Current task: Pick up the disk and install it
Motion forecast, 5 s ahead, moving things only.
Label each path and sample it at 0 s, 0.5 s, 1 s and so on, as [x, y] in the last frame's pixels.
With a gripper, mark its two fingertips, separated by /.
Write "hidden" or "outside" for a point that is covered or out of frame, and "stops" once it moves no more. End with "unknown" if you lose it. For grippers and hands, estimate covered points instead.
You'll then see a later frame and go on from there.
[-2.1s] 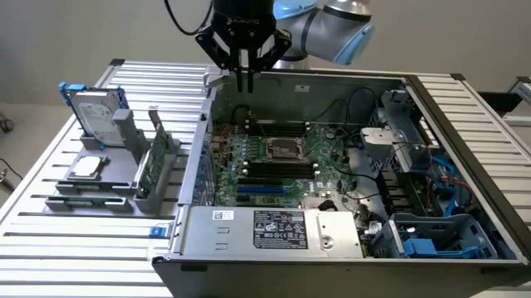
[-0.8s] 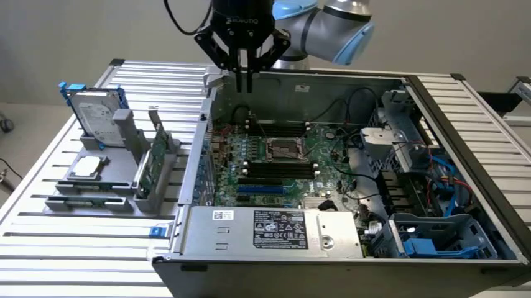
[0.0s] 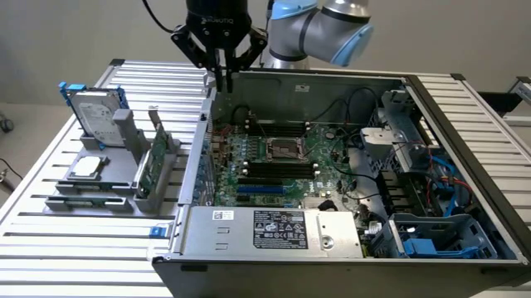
gripper: [231, 94]/[222, 94] [229, 94]/[220, 94] [229, 94]/[220, 94] [229, 94]/[220, 94] [229, 94]/[220, 94] [229, 94]/[220, 94] [228, 94]/[222, 94] [219, 94]/[218, 94] [205, 93]/[205, 93] [192, 92]/[192, 92] [179, 91]/[179, 91]

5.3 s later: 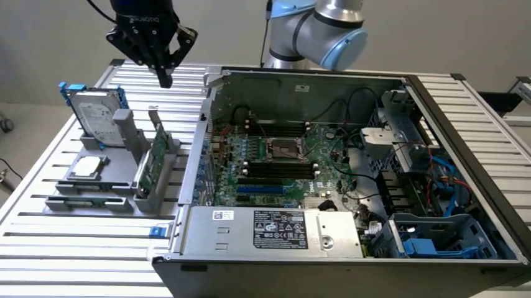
gripper: [172, 90]/[171, 90] [159, 88]/[159, 88] [147, 86]/[147, 86] [136, 84]/[135, 84] [124, 82]/[124, 82] [113, 80]/[113, 80] [102, 79]/[102, 79] [93, 80]/[92, 80] [87, 81]/[87, 81] [83, 81]/[83, 81] [79, 81]/[79, 81]

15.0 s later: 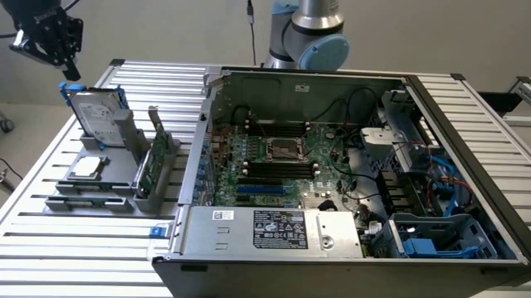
gripper: [76, 82]/[76, 82] [76, 82]/[76, 82] [76, 81]/[76, 82] [76, 81]/[75, 82] [76, 81]/[75, 82] [76, 81]/[75, 82] [76, 81]/[75, 82] [77, 78]/[71, 85] [75, 78]/[66, 88] [79, 80]/[70, 90] [81, 81]/[72, 91]

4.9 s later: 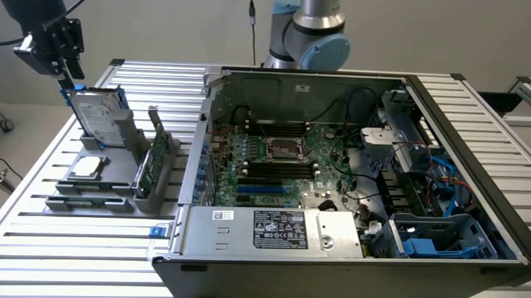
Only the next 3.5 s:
gripper: [80, 81]/[71, 91] [81, 82]/[72, 92] [82, 82]/[72, 94] [84, 85]/[74, 97] [86, 89]/[76, 101] [88, 93]/[78, 105] [89, 96]/[80, 109] [90, 98]/[81, 111]

